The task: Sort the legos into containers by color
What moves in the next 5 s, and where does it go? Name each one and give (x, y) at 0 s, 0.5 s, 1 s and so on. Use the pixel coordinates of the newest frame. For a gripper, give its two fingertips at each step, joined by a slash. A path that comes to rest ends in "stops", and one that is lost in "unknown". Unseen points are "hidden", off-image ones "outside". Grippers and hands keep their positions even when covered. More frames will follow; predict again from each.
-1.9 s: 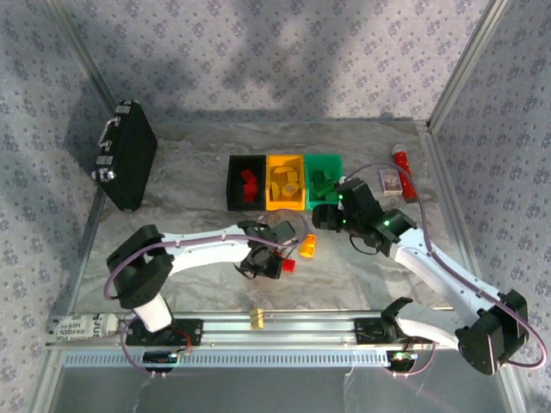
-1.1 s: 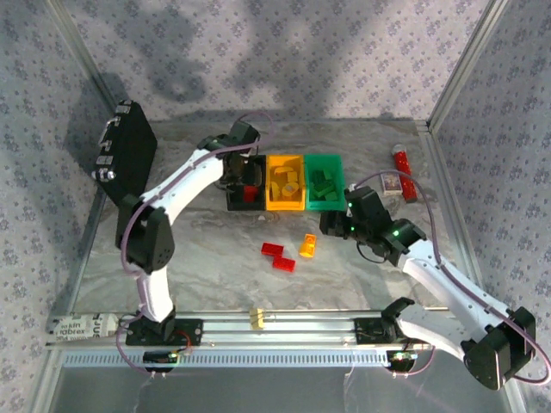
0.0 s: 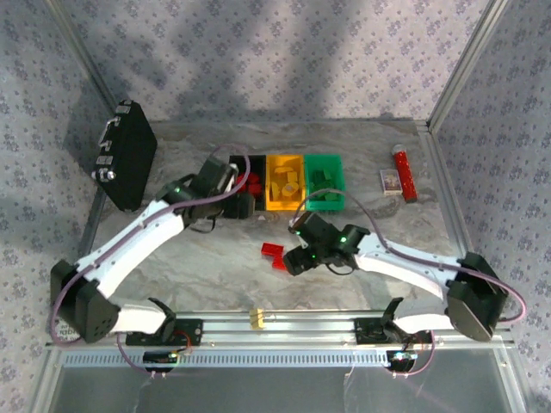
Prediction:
long red lego brick: (283, 264) (283, 265) (282, 270) hidden (250, 195) stops
robot's left gripper: (220, 203)/(247, 205) (208, 245)/(234, 244) (205, 246)/(231, 245) (202, 244)/(227, 243) (198, 253)/(223, 251) (210, 254)/(236, 256) (249, 244)/(276, 250) (259, 247)/(286, 253) (258, 250)/(282, 257) (265, 248)/(282, 253) (261, 241)/(278, 245)
robot's right gripper: (290, 262)/(311, 250) (270, 267)/(288, 251) (276, 270)/(282, 263) (248, 206)/(255, 201) (239, 188)/(246, 183) (244, 186)/(263, 176) (297, 193)/(322, 187) (322, 214)/(347, 212) (327, 220)/(352, 220) (328, 225)/(353, 225) (329, 229)/(353, 229)

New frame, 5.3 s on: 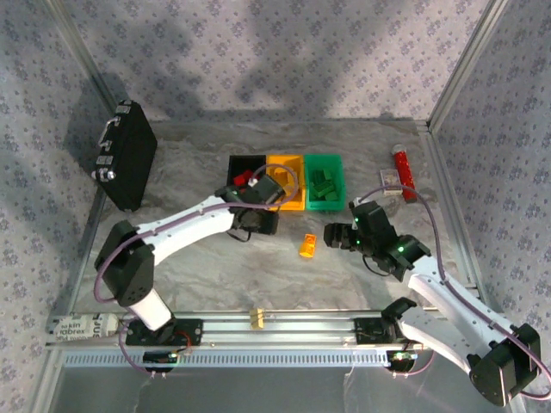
robot's left gripper: (252, 222)/(269, 225) (227, 193)/(244, 193) (238, 174)/(254, 174) (238, 168)/(262, 168) (242, 170)/(269, 173) (236, 239)/(262, 244) (224, 266)/(250, 269) (223, 270)/(248, 271) stops
robot's right gripper: (329, 231)/(353, 232) (330, 236)/(354, 237) (332, 236)/(356, 238) (336, 240)/(360, 242) (334, 243)/(358, 245) (322, 242)/(345, 244) (310, 241)/(333, 244) (301, 235)/(319, 237) (306, 240)/(318, 242) (303, 235)/(312, 236) (284, 196)/(293, 196)

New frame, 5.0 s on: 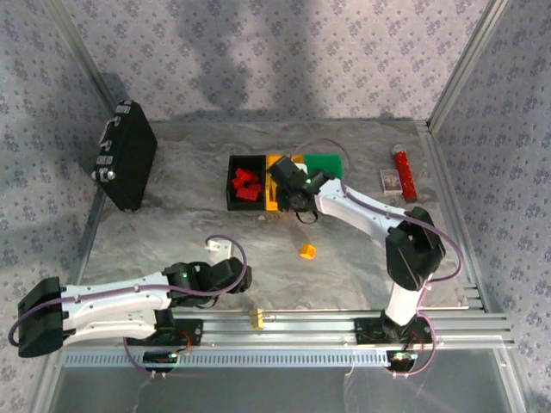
rounded yellow lego brick: (307, 251) (307, 251) (307, 251) hidden hidden hidden hidden hidden hidden hidden (293, 169)
robot's left gripper: (221, 271)/(246, 272) (224, 276)/(248, 277) (238, 270)/(263, 273) (283, 256)/(308, 266) (291, 250)/(313, 258) (296, 251)/(311, 257) (293, 245)/(304, 249) (269, 204)/(280, 206) (273, 164)/(291, 167) (262, 172)/(287, 175) (217, 177)/(250, 182)
robot's right gripper: (286, 202)/(295, 202) (278, 180)/(296, 181) (291, 188)/(313, 189) (332, 208)/(355, 214) (343, 220)/(366, 227) (343, 223)/(366, 231) (343, 225)/(366, 234) (343, 234)/(365, 242) (347, 235)/(369, 244) (349, 238)/(372, 247) (360, 226)/(392, 232)

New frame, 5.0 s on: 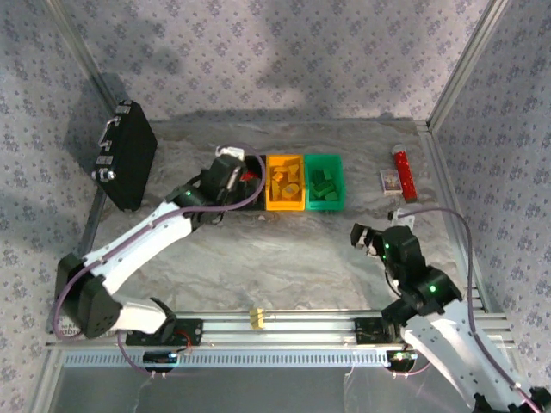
robot's left gripper: (218, 176)/(250, 182) (160, 213)/(196, 212) (148, 224)/(183, 221) (137, 231)/(171, 223) (141, 219)/(173, 211) (149, 209)/(181, 204) (158, 209)/(188, 208) (156, 196)/(187, 195) stops
robot's right gripper: (360, 226)/(391, 233) (378, 230)/(412, 237) (384, 228)/(418, 237) (392, 226)/(425, 237) (392, 214)/(422, 227) (387, 205)/(417, 216) (365, 203)/(395, 202) (374, 193)/(404, 196) (373, 193)/(403, 196) (373, 193)/(403, 196) (367, 197)/(396, 198)

